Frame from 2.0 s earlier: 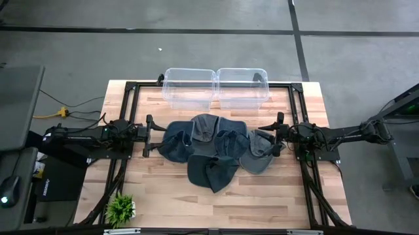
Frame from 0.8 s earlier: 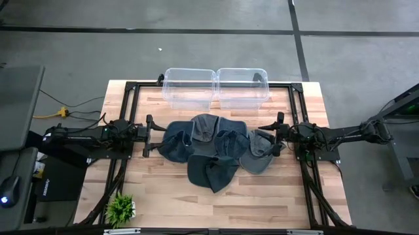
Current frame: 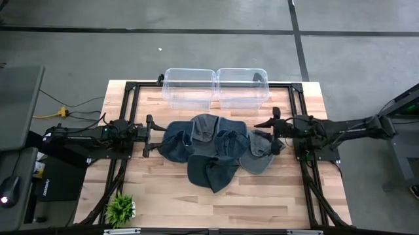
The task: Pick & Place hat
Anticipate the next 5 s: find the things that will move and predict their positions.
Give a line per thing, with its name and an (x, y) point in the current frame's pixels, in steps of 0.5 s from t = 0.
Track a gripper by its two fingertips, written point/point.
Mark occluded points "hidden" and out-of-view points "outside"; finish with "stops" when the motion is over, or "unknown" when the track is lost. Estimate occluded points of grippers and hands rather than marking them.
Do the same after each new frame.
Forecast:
dark teal baseball cap: (213, 172) (213, 172) (213, 172) (213, 172) (213, 172) (213, 172) (212, 173) (213, 172) (216, 167) (220, 162) (219, 158)
robot's right gripper: (252, 133)/(253, 127) (238, 147)/(237, 135) (231, 164)/(227, 151) (224, 166)/(222, 153) (221, 166)/(219, 154) (221, 164)/(220, 156) (219, 160)/(219, 160) (222, 160)/(222, 160) (224, 153)/(224, 153) (225, 152)/(225, 152) (225, 148)/(225, 148)

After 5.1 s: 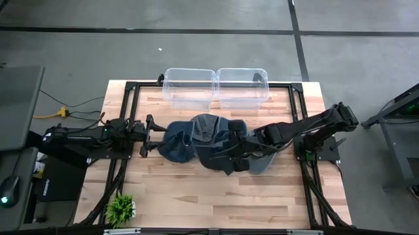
dark teal baseball cap: (219, 157) (219, 146) (219, 146) (220, 145) (221, 145) (222, 145) (222, 146) (222, 146) (223, 146) (225, 147) (226, 146)
robot's left gripper: (169, 132)/(167, 143) (168, 127)/(168, 139) (168, 124)/(168, 135) (167, 116)/(169, 127) (190, 116)/(193, 128) (210, 120)/(210, 132) (213, 125)/(211, 138) (217, 127)/(215, 139) (217, 129)/(216, 136) stops
robot's right gripper: (223, 147)/(223, 147) (225, 135)/(225, 135) (227, 133)/(227, 133) (226, 132)/(226, 132) (228, 133)/(228, 133) (231, 133)/(231, 133) (231, 132)/(231, 132) (230, 132)/(230, 132) (230, 131)/(230, 131) (230, 131)/(230, 131) (231, 131)/(230, 124)

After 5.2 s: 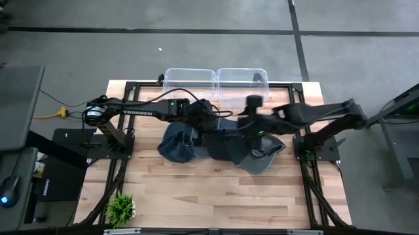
dark teal baseball cap: (227, 146) (244, 133) (251, 119) (254, 102) (255, 89) (255, 82) (256, 82) (256, 84) (256, 86) stops
robot's left gripper: (216, 131)/(216, 132) (229, 121)/(229, 121) (233, 111)/(233, 111) (234, 100)/(234, 100) (234, 84)/(234, 84) (233, 84)/(233, 84) (237, 88)/(237, 88) (236, 86)/(236, 86) (235, 87)/(235, 87) stops
robot's right gripper: (238, 125)/(239, 115) (257, 119)/(260, 109) (262, 106)/(267, 97) (275, 92)/(283, 83) (277, 97)/(284, 89) (278, 91)/(286, 82) (276, 83)/(283, 72) (269, 71)/(276, 60) (261, 74)/(266, 63) (257, 76)/(260, 69) (259, 74)/(259, 74)

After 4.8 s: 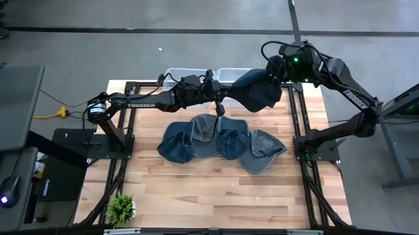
dark teal baseball cap: (255, 89) (261, 86) (263, 78) (260, 70) (261, 68) (261, 73) (261, 78) (260, 79) (260, 81) stops
robot's left gripper: (235, 88)/(235, 89) (234, 87)/(235, 91) (216, 67)/(223, 77) (205, 63)/(213, 71) (201, 61)/(210, 68) (198, 60)/(208, 67) (198, 61)/(208, 68) (197, 62)/(207, 68) stops
robot's right gripper: (259, 74)/(259, 73) (260, 74)/(260, 74) (263, 65)/(264, 65) (263, 56)/(263, 56) (263, 57)/(263, 57) (264, 63)/(264, 63) (264, 68)/(264, 68) (268, 68)/(268, 68) (263, 73)/(264, 73) (261, 74)/(261, 74) (263, 71)/(270, 68)

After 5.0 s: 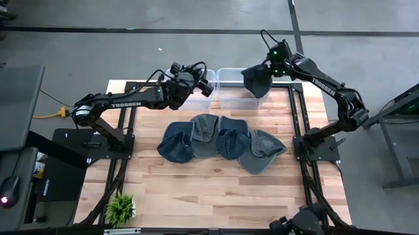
dark teal baseball cap: (257, 80) (253, 80) (242, 89) stops
robot's left gripper: (196, 64)/(206, 70) (194, 65)/(203, 72) (195, 73)/(202, 81) (190, 79)/(197, 87) (184, 87)/(190, 96) (180, 97)/(186, 105) (184, 102)/(190, 110) (187, 116)/(193, 124) (187, 133)/(193, 139) stops
robot's right gripper: (263, 71)/(270, 68) (270, 59)/(278, 55) (263, 72)/(268, 65) (250, 104)/(252, 95) (237, 123)/(239, 113) (232, 136)/(234, 126) (229, 147)/(229, 136) (227, 140)/(230, 130) (227, 141)/(230, 131) (232, 142)/(235, 132) (232, 137)/(235, 128)

